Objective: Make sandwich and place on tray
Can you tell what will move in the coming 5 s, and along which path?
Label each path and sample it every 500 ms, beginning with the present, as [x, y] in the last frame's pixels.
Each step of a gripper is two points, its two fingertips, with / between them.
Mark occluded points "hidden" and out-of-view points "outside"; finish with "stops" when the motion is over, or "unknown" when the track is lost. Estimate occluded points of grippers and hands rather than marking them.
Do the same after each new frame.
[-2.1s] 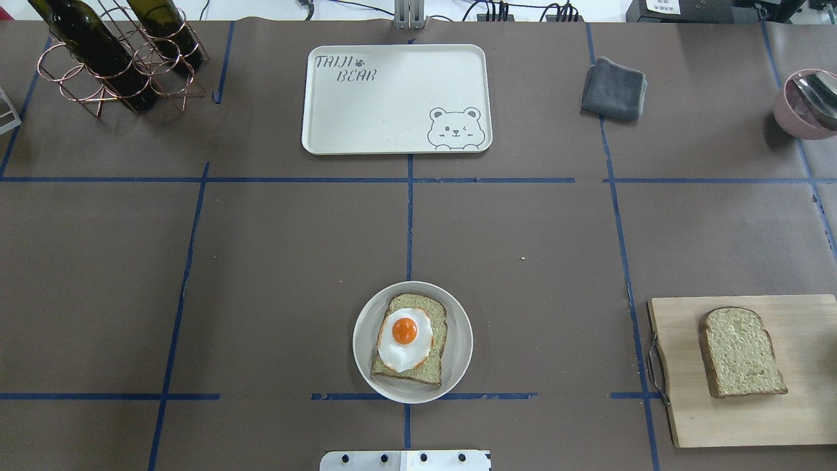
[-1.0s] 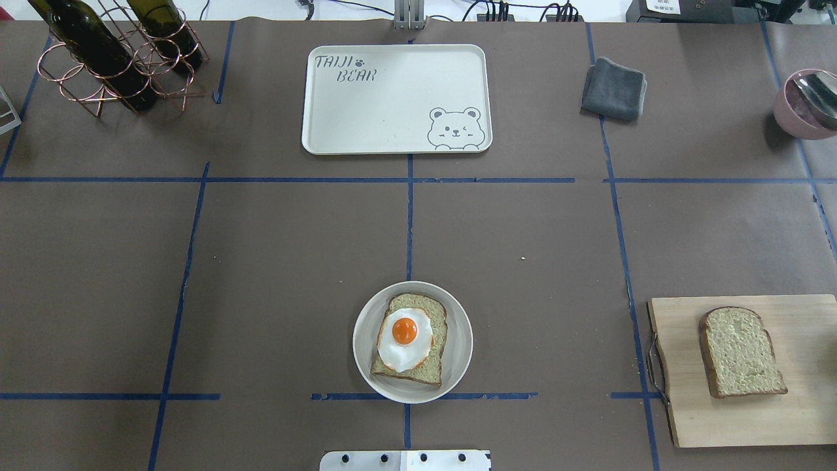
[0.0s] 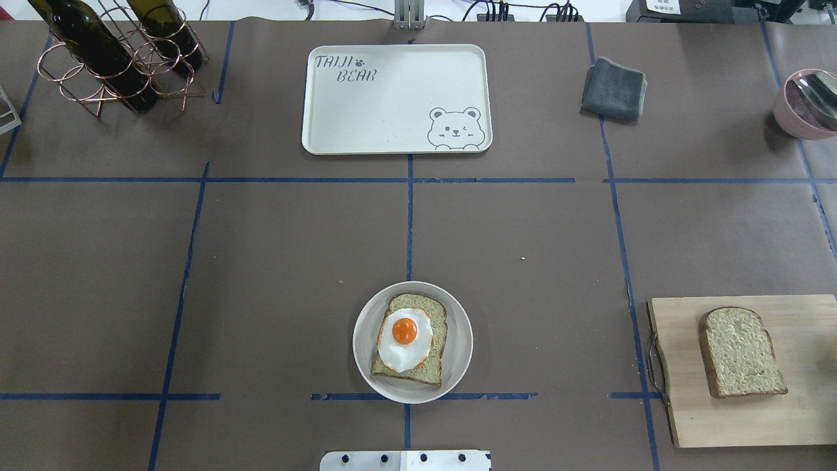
bread slice: [741, 352] [741, 352] [741, 352] [741, 352] [741, 352] [739, 353] [729, 354] [716, 354] [664, 330] [557, 296] [453, 284]
robot's right gripper: outside [787, 258]/[831, 256] [747, 292]/[783, 291] [750, 316]/[779, 314] [748, 334]/[770, 330] [747, 340]/[762, 337] [753, 340]/[755, 340] [747, 342]/[748, 341] [692, 314]/[693, 314] [588, 269]/[590, 269] [473, 269]/[474, 269]

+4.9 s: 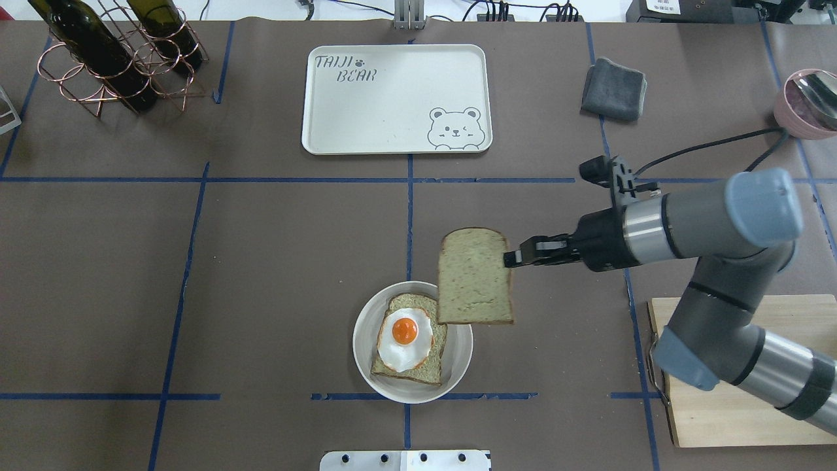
bread slice: [475, 276] [407, 304] [403, 322] [409, 327] stops
robot's left gripper: outside outside outside outside outside outside outside outside outside [100, 196]/[136, 209] [265, 269]/[308, 264]
robot's right gripper: [504, 261]/[505, 261] [430, 294]/[431, 294] [429, 310]/[431, 310] [439, 319]/[441, 319] [438, 320]/[449, 321] [450, 297]/[491, 298] [526, 225]/[571, 226] [699, 181]/[741, 171] outside outside outside

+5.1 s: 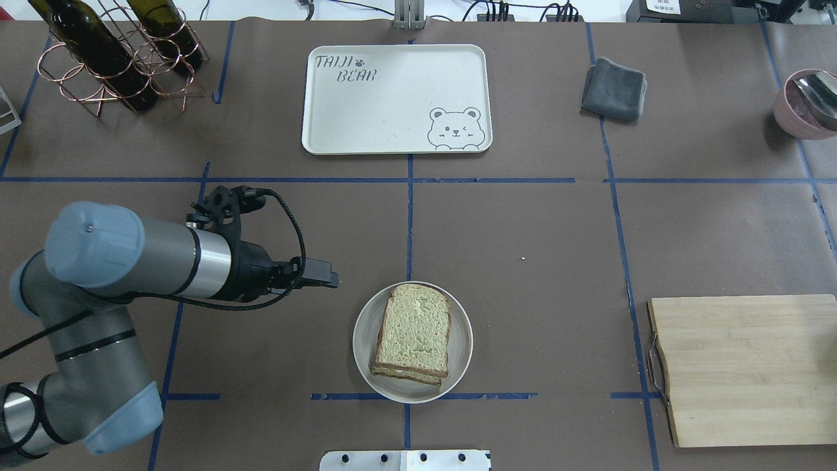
bread slice: [413, 330] [413, 330] [413, 330] [413, 330] [417, 332] [411, 289] [404, 237] [405, 180] [414, 75] [404, 68] [400, 76]
bread slice: [411, 340] [411, 340] [411, 340] [411, 340] [414, 341] [409, 302] [402, 254] [399, 197] [400, 92] [392, 84] [389, 89]
fried egg: hidden hidden hidden hidden hidden hidden [396, 246] [394, 194] [396, 88] [388, 80] [386, 86]
round white plate: [413, 341] [413, 341] [413, 341] [413, 341] [417, 343] [412, 302] [405, 254] [402, 197] [402, 90] [393, 82] [390, 88]
robot's left gripper: [290, 284]/[334, 277] [336, 310]/[366, 305] [348, 327]/[371, 324] [355, 341]/[371, 340] [361, 344]/[367, 343] [365, 335]/[367, 335] [346, 264]/[348, 263] [343, 148]/[345, 148] [350, 87]/[352, 86] [345, 81]/[347, 80] [339, 90]/[362, 86]

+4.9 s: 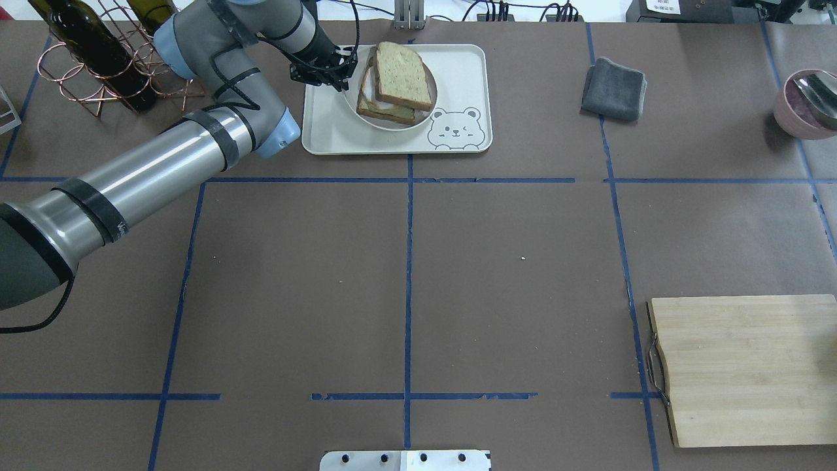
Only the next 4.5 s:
robot's left gripper: [342, 90]/[357, 86] [328, 80]/[370, 76] [276, 85]/[319, 87] [148, 83]/[191, 97] outside outside outside outside outside outside

